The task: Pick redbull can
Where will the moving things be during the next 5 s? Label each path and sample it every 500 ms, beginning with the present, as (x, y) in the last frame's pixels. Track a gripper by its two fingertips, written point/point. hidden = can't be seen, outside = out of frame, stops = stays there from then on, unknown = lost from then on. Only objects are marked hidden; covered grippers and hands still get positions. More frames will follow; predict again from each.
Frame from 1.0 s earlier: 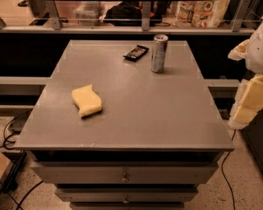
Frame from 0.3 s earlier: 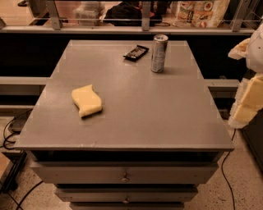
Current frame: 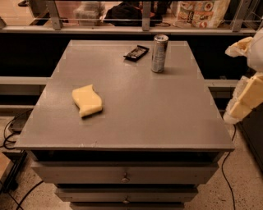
robot gripper: (228, 118)/(228, 52) (211, 107)/(217, 48) (190, 96)/(202, 46) (187, 94)/(201, 45) (181, 89)/(199, 43) (174, 82)/(196, 43) (168, 75)/(193, 43) (160, 72)/(184, 44) (152, 69)/(174, 45) (146, 62)/(167, 43) (145, 50)/(159, 41)

